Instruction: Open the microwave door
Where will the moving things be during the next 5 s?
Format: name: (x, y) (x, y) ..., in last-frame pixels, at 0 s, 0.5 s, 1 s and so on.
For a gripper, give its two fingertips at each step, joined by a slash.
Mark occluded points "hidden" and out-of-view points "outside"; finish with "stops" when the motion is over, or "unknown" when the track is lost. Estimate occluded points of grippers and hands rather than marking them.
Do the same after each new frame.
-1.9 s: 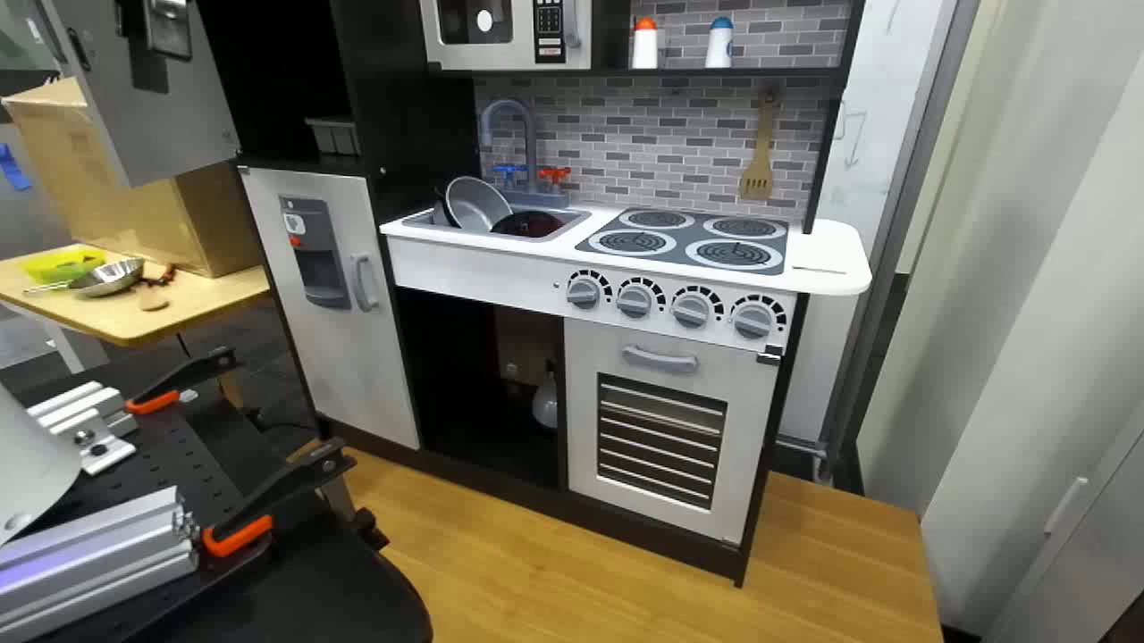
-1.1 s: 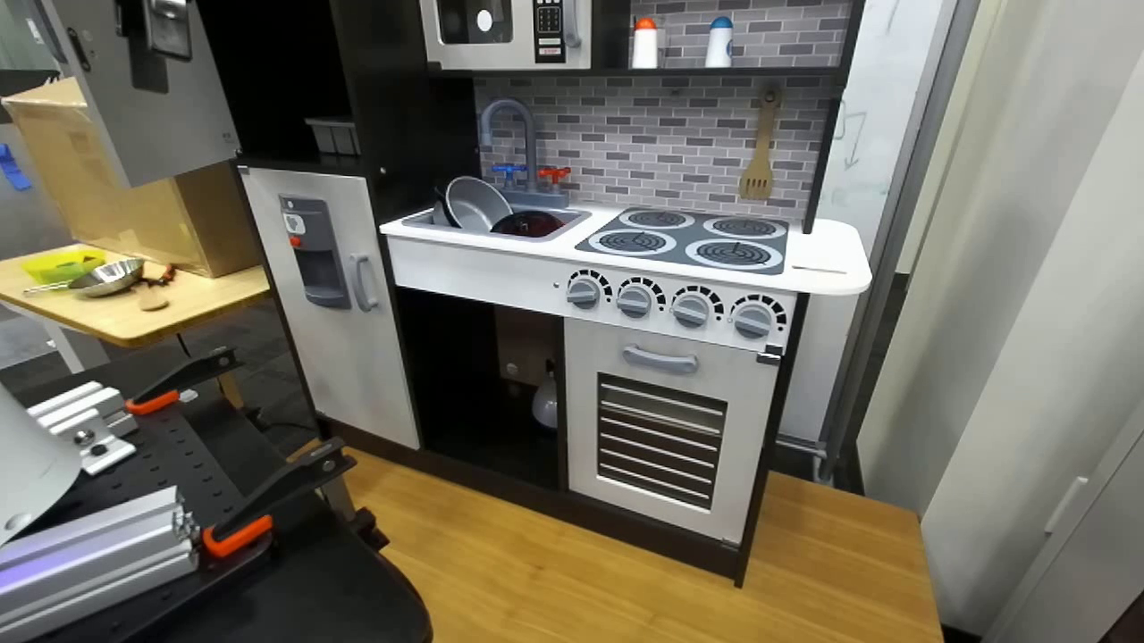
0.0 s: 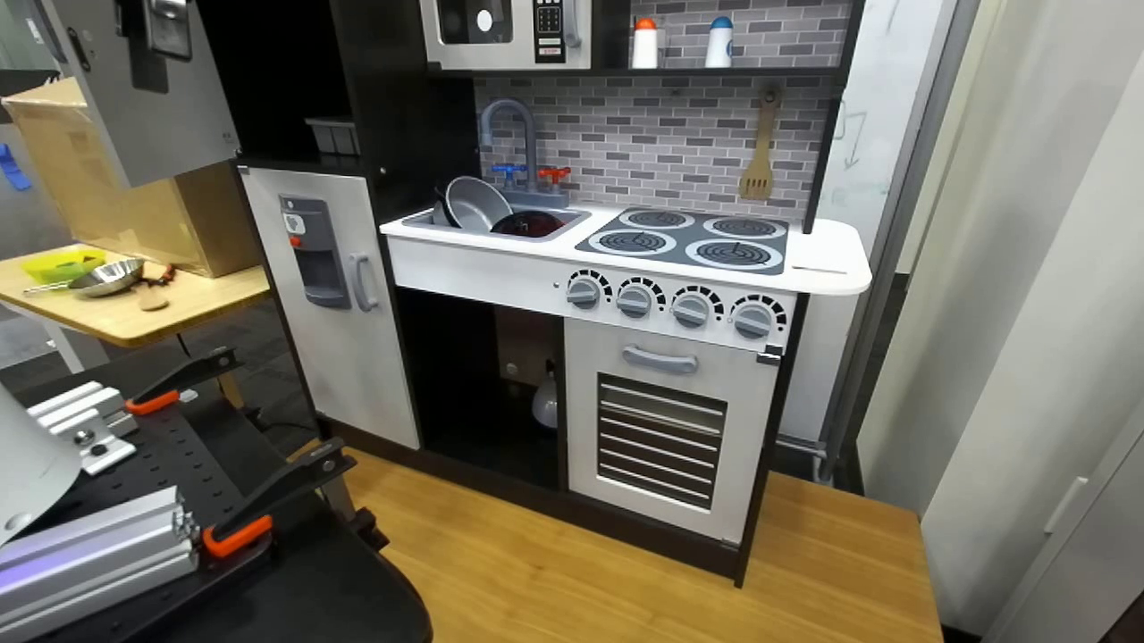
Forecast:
black robot gripper: (157, 91)/(138, 84) (157, 91)/(138, 84) (157, 91)/(138, 84) (228, 94)/(207, 80) (299, 97)/(276, 75) (332, 97)/(310, 72) (341, 95)/(319, 70) (360, 75)/(339, 51) (441, 54)/(395, 33) (479, 53)/(439, 52) (484, 58)/(444, 60)

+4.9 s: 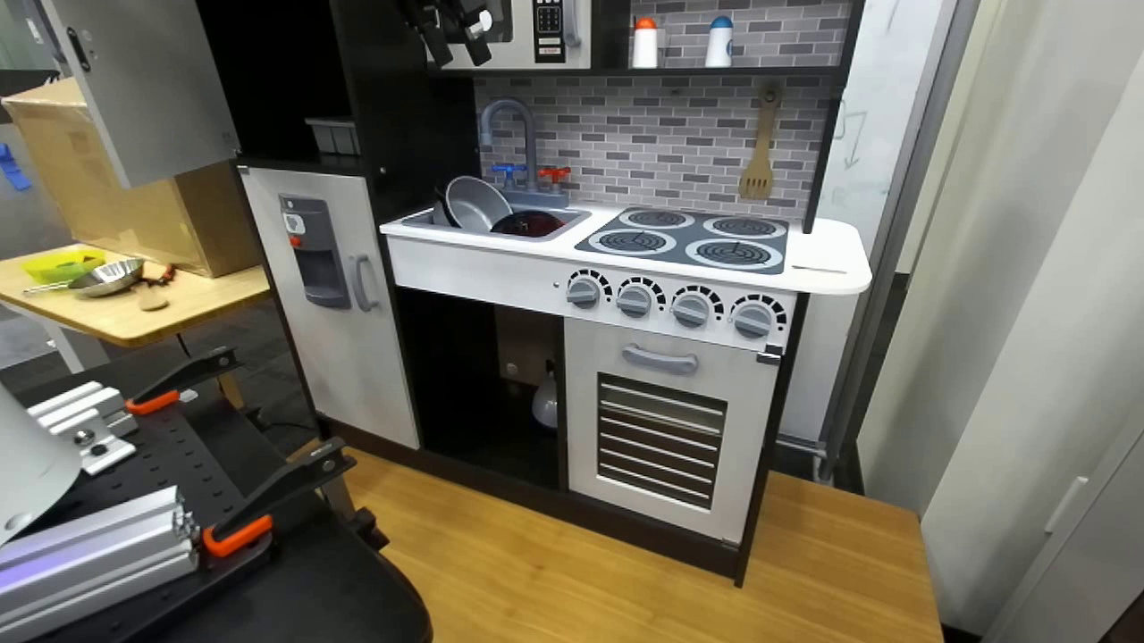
black robot gripper: (483, 61)/(443, 62) (486, 49)/(447, 52) outside outside outside outside outside outside (561, 0)/(531, 5) stops

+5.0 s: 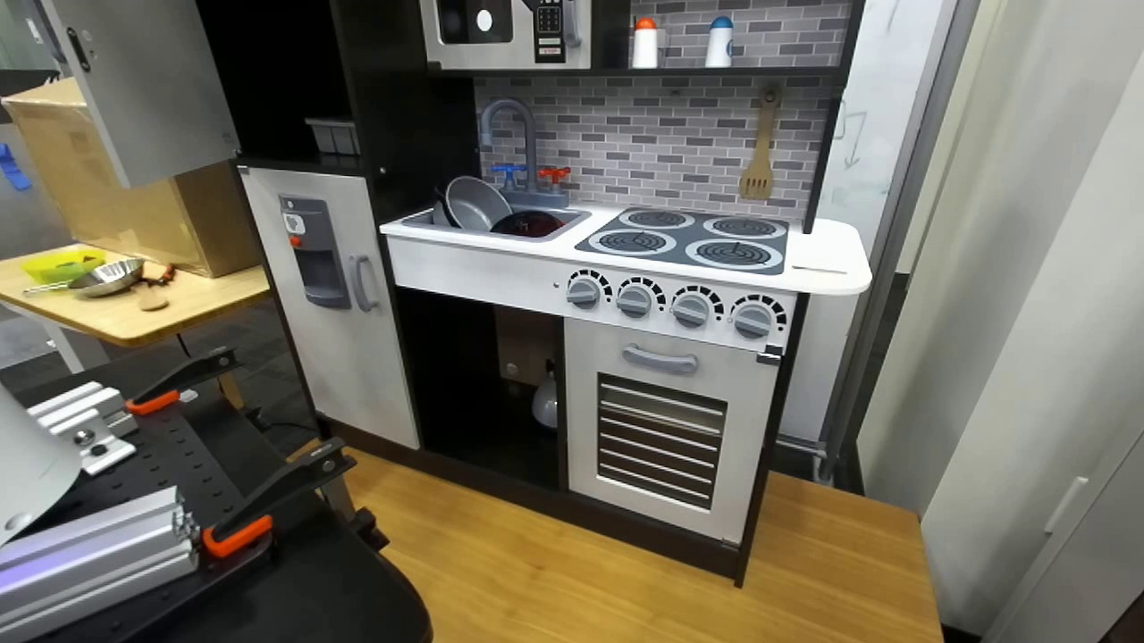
black robot gripper: (563, 0)/(534, 9) (566, 7)/(538, 13) (563, 11)/(542, 14) (564, 6)/(544, 11) (565, 2)/(547, 7) (568, 1)/(550, 7) (571, 0)/(552, 6) (575, 1)/(556, 4) (577, 2)/(563, 3) (571, 2)/(560, 2) (527, 2)/(515, 2)

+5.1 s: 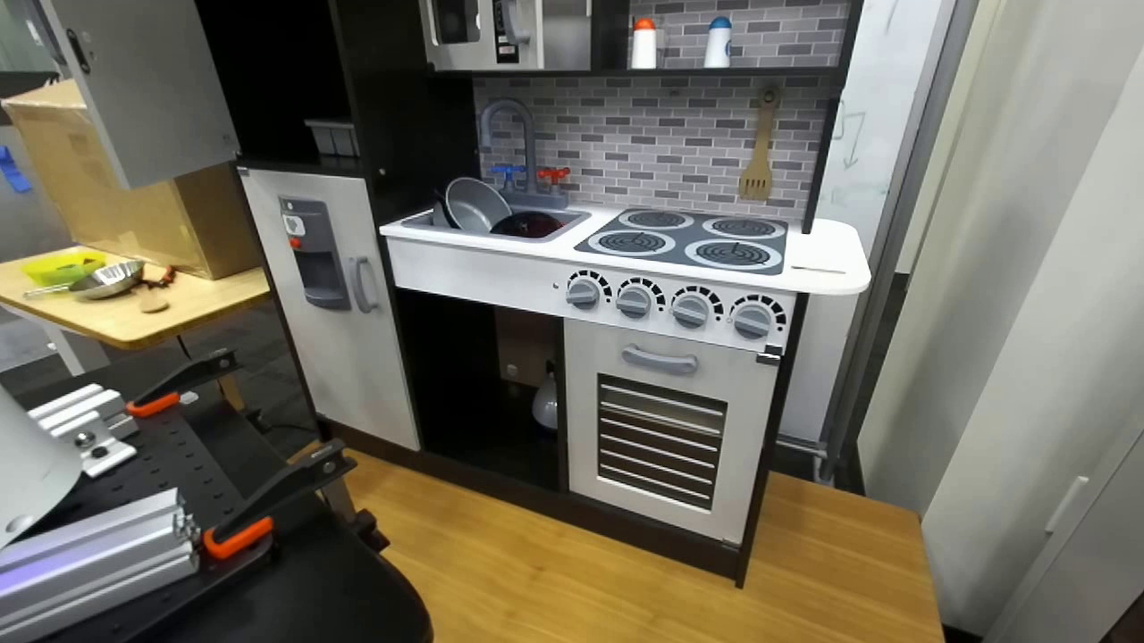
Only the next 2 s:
silver toy microwave door: (479, 27) (452, 27) (438, 27) stops

